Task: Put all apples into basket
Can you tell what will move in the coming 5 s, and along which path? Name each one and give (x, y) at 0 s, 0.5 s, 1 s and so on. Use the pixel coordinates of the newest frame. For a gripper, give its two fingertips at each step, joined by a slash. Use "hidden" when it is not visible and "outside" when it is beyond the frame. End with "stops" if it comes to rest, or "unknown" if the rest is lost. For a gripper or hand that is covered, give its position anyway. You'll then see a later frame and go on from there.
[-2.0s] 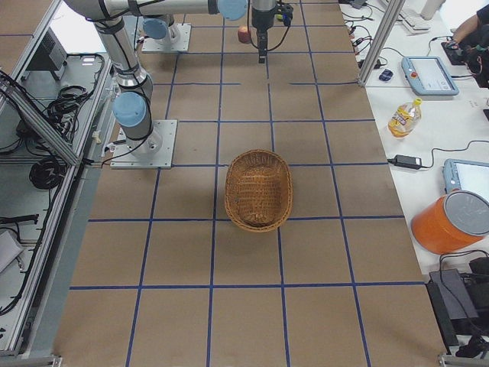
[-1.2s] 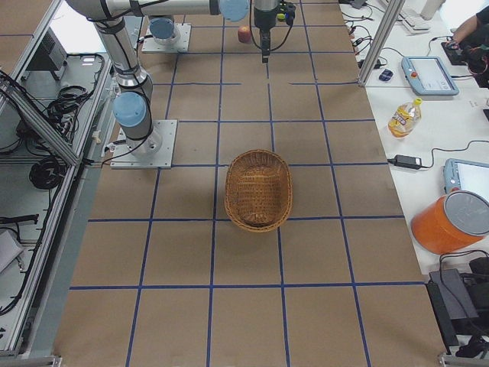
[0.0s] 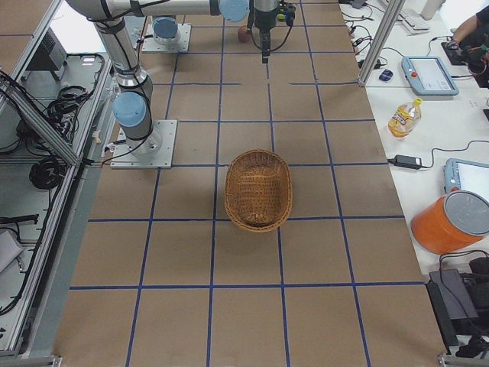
red-yellow apple: (244, 34) (244, 34) (251, 47) (259, 61) (266, 75) (267, 76) (268, 77) (268, 77) (269, 76) (271, 77) (274, 99)
dark red apple: hidden hidden hidden hidden hidden hidden hidden hidden hidden (258, 11) (269, 18)
robot's left gripper: (250, 27)/(248, 34) (247, 30)/(245, 38) (254, 27)/(253, 34) (267, 49)/(267, 55) (269, 69)/(269, 77) (279, 50)/(281, 59) (277, 11)/(276, 20) (269, 3)/(268, 11) (267, 11)/(266, 18) (262, 14)/(261, 19) (273, 12)/(274, 17)
robot's right gripper: (264, 48)/(265, 62) (264, 48)/(265, 63) (263, 48)/(265, 62) (263, 48)/(265, 63) (263, 49)/(265, 63) (265, 49)/(266, 63) (271, 54)/(272, 67) (267, 64)/(267, 76) (268, 70)/(268, 82) (272, 69)/(272, 79) (279, 81)/(280, 93)

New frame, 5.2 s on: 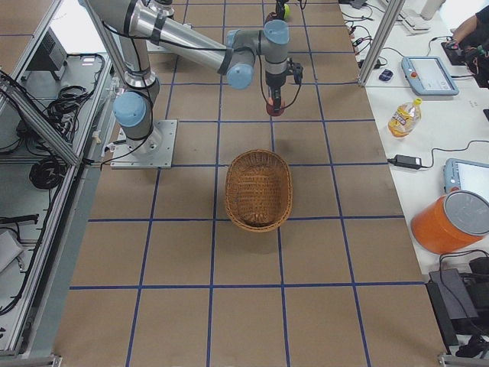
red-yellow apple: (275, 107) (265, 155) (262, 188) (263, 195) (264, 200) stops
dark red apple: (273, 21) (273, 61) (271, 78) (272, 78) (273, 78) hidden hidden (273, 78) (273, 78) (273, 80) (272, 101)
robot's left gripper: (276, 23)/(277, 28) (277, 63)/(280, 69) (275, 71)/(279, 79) (286, 34)/(288, 43) (289, 2)/(288, 8) outside/(287, 4) (288, 5)/(285, 9) (285, 10)/(283, 14) (286, 7)/(286, 9) (280, 20)/(282, 23) (275, 34)/(278, 39)
robot's right gripper: (275, 98)/(277, 110) (264, 151)/(267, 166) (262, 187)/(267, 203) (261, 193)/(268, 211) (262, 168)/(271, 188) (272, 111)/(277, 128) (273, 76)/(273, 90) (276, 63)/(275, 76) (274, 74)/(273, 86) (273, 78)/(273, 89) (280, 76)/(282, 88)

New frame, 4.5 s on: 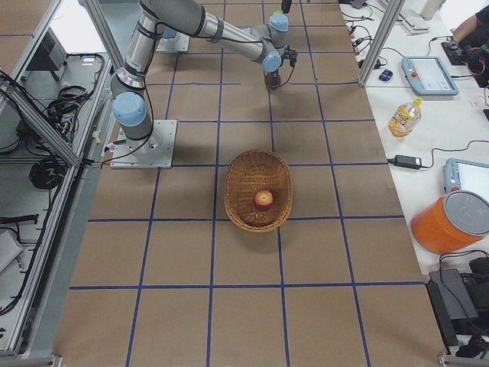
dark red apple: (273, 78) (272, 100) (272, 121) (268, 148) (263, 176) (266, 183) stops
green apple: (279, 17) hidden hidden hidden (272, 74) stops
robot's left gripper: (281, 19)/(283, 21) (275, 33)/(278, 37) (274, 59)/(278, 65) (273, 70)/(275, 77) (283, 38)/(287, 46) outside outside stops
robot's right gripper: (273, 78)/(273, 89) (279, 76)/(281, 87) (281, 103)/(284, 116) (266, 147)/(271, 162) (264, 175)/(269, 191) (265, 178)/(271, 195) (261, 166)/(269, 185) (270, 116)/(275, 133) (278, 74)/(279, 89) (278, 62)/(279, 75) (274, 66)/(275, 78)

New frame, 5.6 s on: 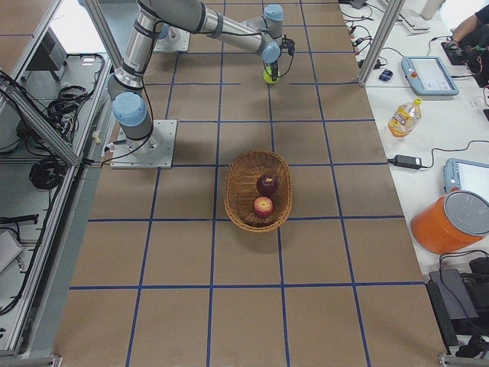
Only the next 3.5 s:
green apple: (271, 75) (268, 103) (265, 131) (261, 157) (256, 166) stops
robot's right gripper: (273, 70)/(274, 81) (282, 74)/(284, 84) (277, 114)/(280, 126) (264, 152)/(268, 165) (262, 152)/(267, 170) (265, 118)/(271, 135) (266, 70)/(271, 86) (270, 49)/(272, 64)

